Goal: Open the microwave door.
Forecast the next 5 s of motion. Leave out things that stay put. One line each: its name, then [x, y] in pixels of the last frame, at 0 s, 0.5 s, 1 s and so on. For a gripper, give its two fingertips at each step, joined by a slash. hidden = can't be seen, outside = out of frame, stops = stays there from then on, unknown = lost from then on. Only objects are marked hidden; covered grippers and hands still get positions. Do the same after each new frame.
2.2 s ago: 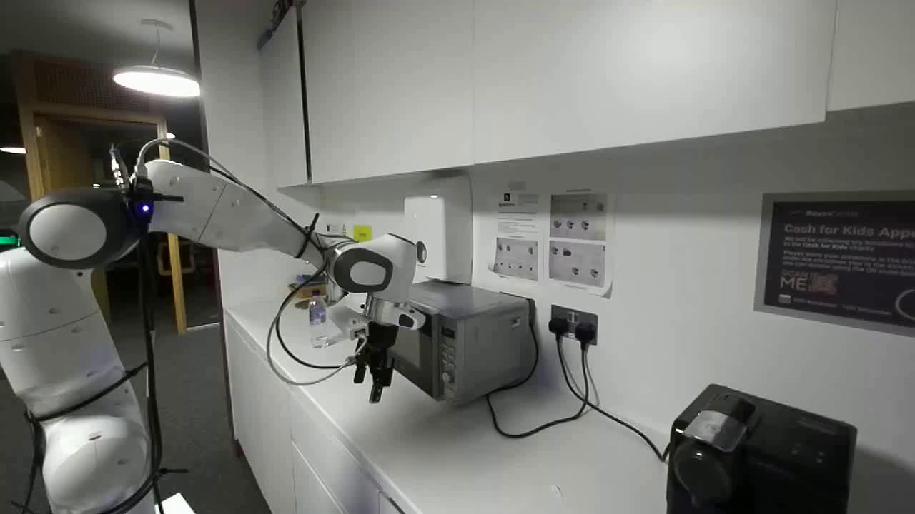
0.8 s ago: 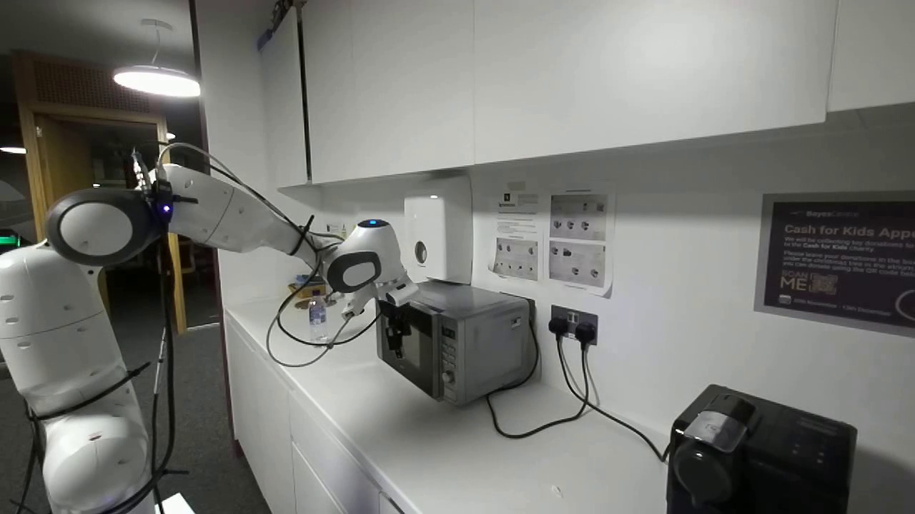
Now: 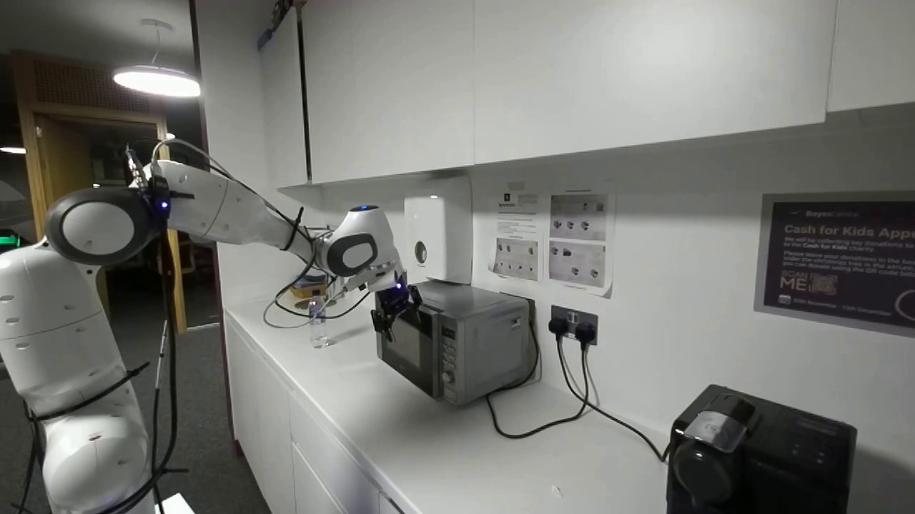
gripper: [394, 341]/[417, 323] [398, 327]/[424, 309] [400, 320]/[425, 303] [408, 328]/[432, 310] [419, 332]/[439, 312] [419, 333]/[439, 313] [407, 336]/[429, 319] [402, 332]/[425, 316] [397, 336]/[422, 321] [390, 338]/[418, 325] [378, 334]/[407, 321]

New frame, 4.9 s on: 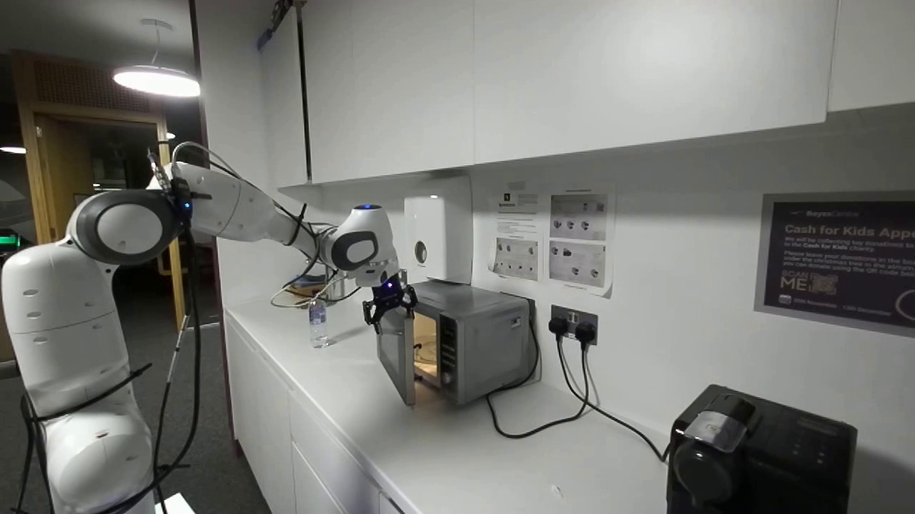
microwave door: [396, 347] [389, 348] [386, 350] [379, 351] [371, 351] stops
gripper: [382, 334]/[410, 322] [368, 335]/[397, 323] [362, 335]/[392, 326] [356, 329]/[386, 320] [344, 325]/[374, 316] [335, 325]/[365, 318] [334, 325]/[365, 318] [334, 325]/[365, 318] [337, 326]/[367, 319] [344, 325]/[374, 319] [349, 326]/[378, 321]

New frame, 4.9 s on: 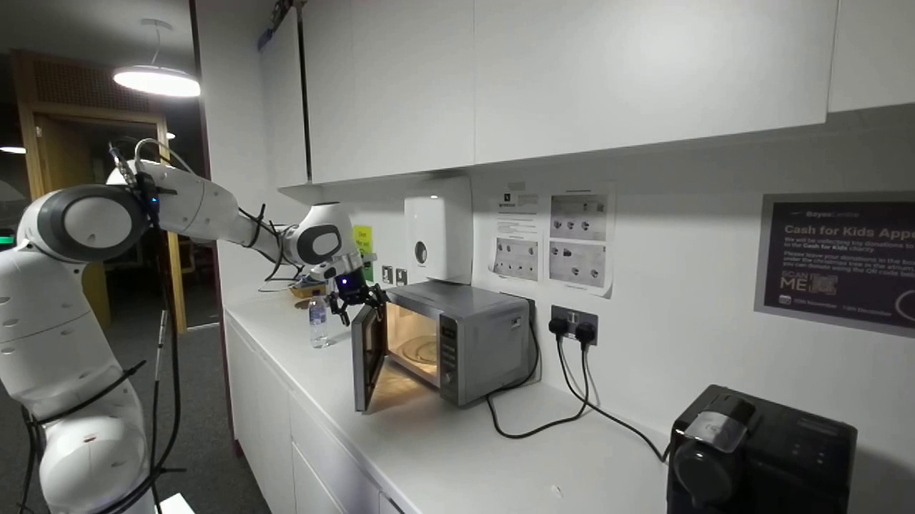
microwave door: [369, 351] [364, 351] [349, 350] [350, 350] [351, 350] [344, 349] [334, 345] stops
gripper: [350, 325]/[379, 320] [344, 329]/[373, 325] [328, 326]/[357, 322] [329, 325]/[357, 321] [330, 328]/[359, 325] [316, 326]/[344, 326] [307, 322]/[333, 322] [309, 312]/[333, 310] [309, 304]/[333, 301] [310, 290]/[334, 286] [315, 269]/[338, 264]

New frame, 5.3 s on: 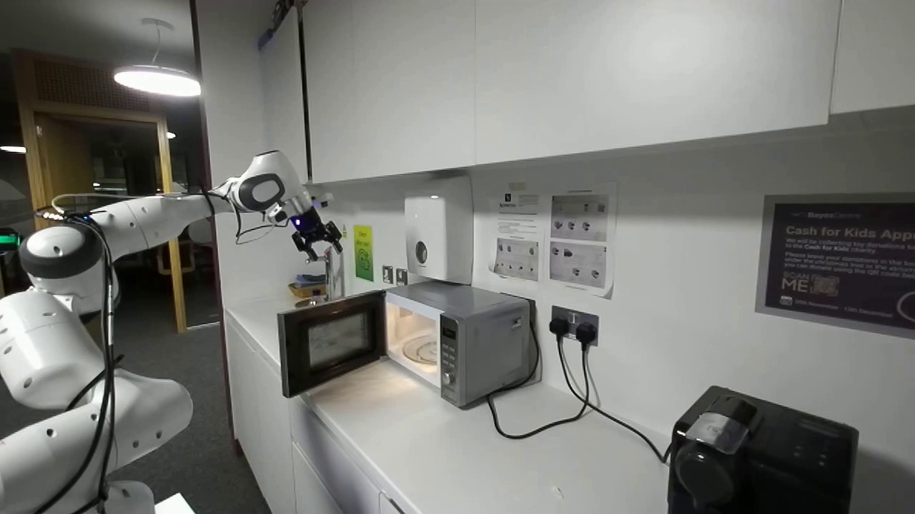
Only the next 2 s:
gripper: [317, 260]/[340, 253] [320, 241]/[341, 232] [316, 221]/[336, 212] [316, 213]/[333, 205] [315, 214]/[332, 205]

